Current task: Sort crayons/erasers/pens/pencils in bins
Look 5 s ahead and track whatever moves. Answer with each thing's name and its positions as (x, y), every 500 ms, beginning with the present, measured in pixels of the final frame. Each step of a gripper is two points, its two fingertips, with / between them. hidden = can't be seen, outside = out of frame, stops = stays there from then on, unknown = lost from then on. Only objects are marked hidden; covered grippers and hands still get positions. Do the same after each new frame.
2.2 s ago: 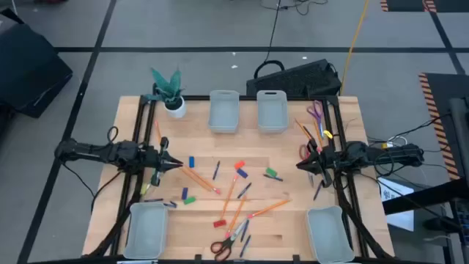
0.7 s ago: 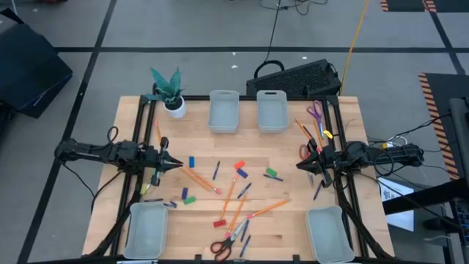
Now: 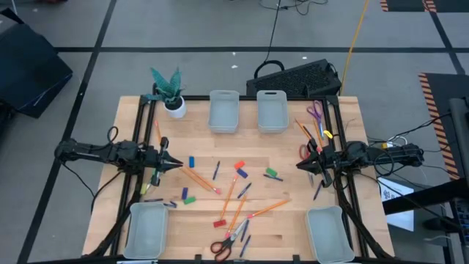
orange pencil with pink cap: (269, 209) (269, 209) (269, 209) (269, 209) (269, 209) (269, 209) (269, 209) (268, 207) (268, 188) (272, 144) (276, 100)
robot's right gripper: (296, 168)/(296, 167) (298, 158)/(297, 157) (275, 168)/(275, 167) (264, 191)/(261, 181) (262, 213)/(257, 200) (257, 220)/(253, 211) (254, 216)/(253, 214) (255, 215)/(254, 214) (249, 197)/(248, 196) (247, 147)/(247, 146) (255, 88)/(256, 87)

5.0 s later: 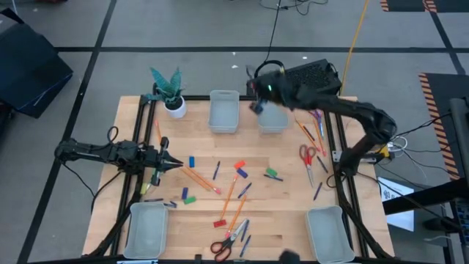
orange pencil with pink cap: (276, 100) (277, 103) (274, 108) (272, 112) stops
orange pencil with pink cap: (308, 135) (308, 135) (308, 135) (308, 135) (308, 135) (308, 135) (308, 135) (308, 135) (308, 135) (304, 125) (292, 114)
robot's right gripper: (255, 88)/(256, 87) (265, 95)/(266, 94) (263, 98)/(264, 97) (263, 101)/(268, 98) (290, 120)/(295, 115) (310, 147)/(315, 144) (311, 142)/(316, 140) (311, 146)/(316, 144) (313, 145)/(314, 145) (308, 139)/(309, 139) (296, 122)/(297, 121)

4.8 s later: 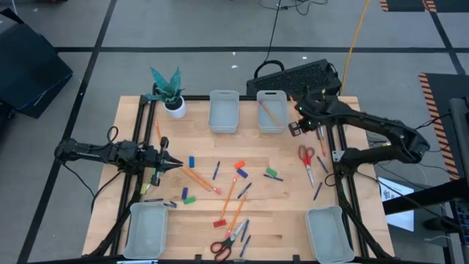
orange pencil with pink cap: (299, 115) (282, 111) (275, 112) stops
orange pencil with pink cap: (320, 138) (320, 138) (320, 138) (320, 138) (320, 138) (320, 138) (320, 137) (316, 134) (296, 122) (276, 111) (275, 111)
dark blue crayon: (317, 131) (317, 131) (317, 131) (317, 131) hidden hidden hidden (300, 137) stops
robot's right gripper: (300, 126)/(301, 126) (289, 120)/(290, 120) (282, 120)/(284, 119) (300, 120)/(305, 116) (320, 145)/(326, 143) (320, 147)/(326, 145) (322, 147)/(324, 146) (321, 143)/(322, 143) (297, 118)/(298, 118) (284, 116)/(284, 116) (279, 115)/(282, 113)

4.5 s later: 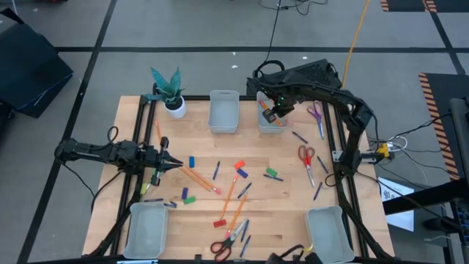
orange pencil with pink cap: (236, 216) (236, 216) (236, 216) (236, 216) (236, 216) (236, 216) (236, 216) (239, 215) (255, 176) (273, 127) (282, 101)
robot's right gripper: (284, 116)/(284, 116) (279, 115)/(282, 113) (273, 118)/(278, 113) (263, 177)/(264, 170) (249, 210)/(246, 202) (235, 223)/(231, 217) (237, 217)/(233, 212) (240, 214)/(240, 214) (243, 168)/(243, 167) (280, 92)/(281, 92) (276, 99)/(277, 98)

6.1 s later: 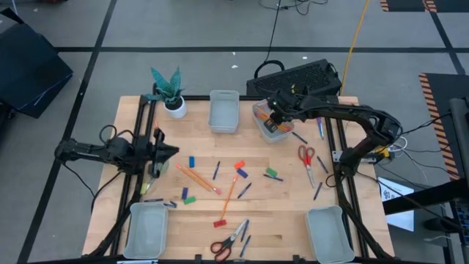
orange pencil with pink cap: (204, 180) (204, 180) (204, 180) (204, 180) (204, 180) (204, 180) hidden hidden hidden hidden (218, 172)
orange pencil with pink cap: (194, 177) (194, 177) (194, 177) (194, 177) (194, 177) hidden hidden hidden (185, 191) stops
small gray plastic bin: (273, 120) (271, 117) (270, 113) stops
robot's left gripper: (180, 147)/(180, 149) (180, 147)/(180, 149) (191, 146)/(191, 147) (207, 157)/(208, 165) (212, 177)/(211, 182) (216, 188)/(215, 193) (216, 187)/(215, 191) (217, 186)/(216, 188) (219, 183)/(219, 183) (234, 179)/(234, 179) (236, 170)/(236, 171)
robot's right gripper: (271, 118)/(274, 114) (275, 156)/(274, 150) (263, 138)/(263, 134) (257, 146)/(257, 141) (254, 168)/(252, 162) (255, 169)/(253, 164) (253, 169)/(252, 164) (255, 169)/(254, 163) (258, 166)/(257, 160) (248, 168)/(248, 157) (236, 175)/(235, 164)

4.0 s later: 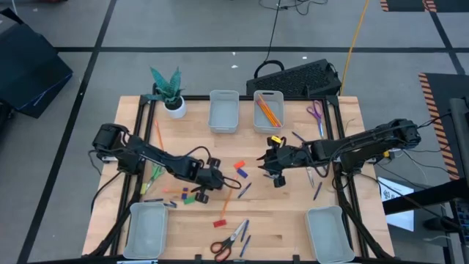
orange pencil with pink cap: hidden hidden (218, 172) (218, 163) (218, 163) (218, 164) (219, 164) (220, 163) (227, 162) (234, 161) (235, 161)
robot's left gripper: (219, 183)/(219, 183) (234, 179)/(234, 179) (236, 170)/(236, 171) (235, 160)/(235, 162) (234, 165)/(234, 166) (232, 162)/(232, 164) (232, 161)/(232, 162) (237, 163)/(237, 165) (236, 159)/(236, 160) (232, 160)/(232, 165) (231, 161)/(231, 166)
robot's right gripper: (258, 166)/(257, 160) (248, 168)/(248, 157) (236, 175)/(235, 164) (232, 175)/(231, 163) (232, 170)/(232, 159) (232, 169)/(232, 161) (232, 165)/(232, 156) (229, 166)/(229, 161) (234, 165)/(234, 164) (258, 156)/(257, 149) (258, 160)/(257, 155)

